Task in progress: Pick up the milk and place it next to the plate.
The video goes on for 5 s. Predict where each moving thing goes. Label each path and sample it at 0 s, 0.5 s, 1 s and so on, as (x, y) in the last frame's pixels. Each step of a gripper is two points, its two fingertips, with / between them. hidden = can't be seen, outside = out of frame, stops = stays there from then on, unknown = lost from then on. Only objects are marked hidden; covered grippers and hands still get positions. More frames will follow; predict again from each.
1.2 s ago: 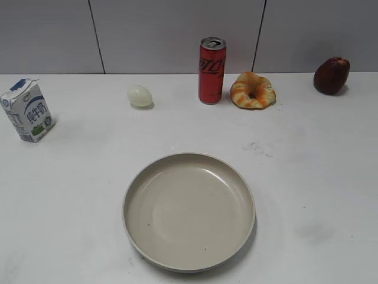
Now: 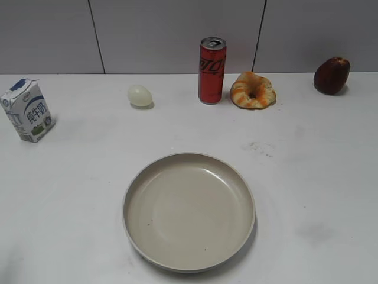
white and blue milk carton: (28, 110) (28, 110) (28, 110) (28, 110) (28, 110) (28, 110) (27, 102) (52, 118) (73, 144) (87, 169) (97, 186)
robot's left gripper: outside outside (12, 68)/(40, 79) (32, 81)/(57, 91) (39, 98)/(60, 106) (43, 100)/(55, 105) (38, 98)/(50, 102) (61, 102)/(77, 106) (111, 161)/(128, 164) (112, 174)/(130, 176) (108, 184)/(148, 189)

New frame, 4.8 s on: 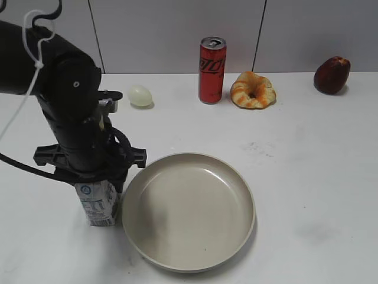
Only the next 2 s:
robot's left gripper: (110, 184)/(139, 187) (81, 141)/(123, 146) outside outside outside

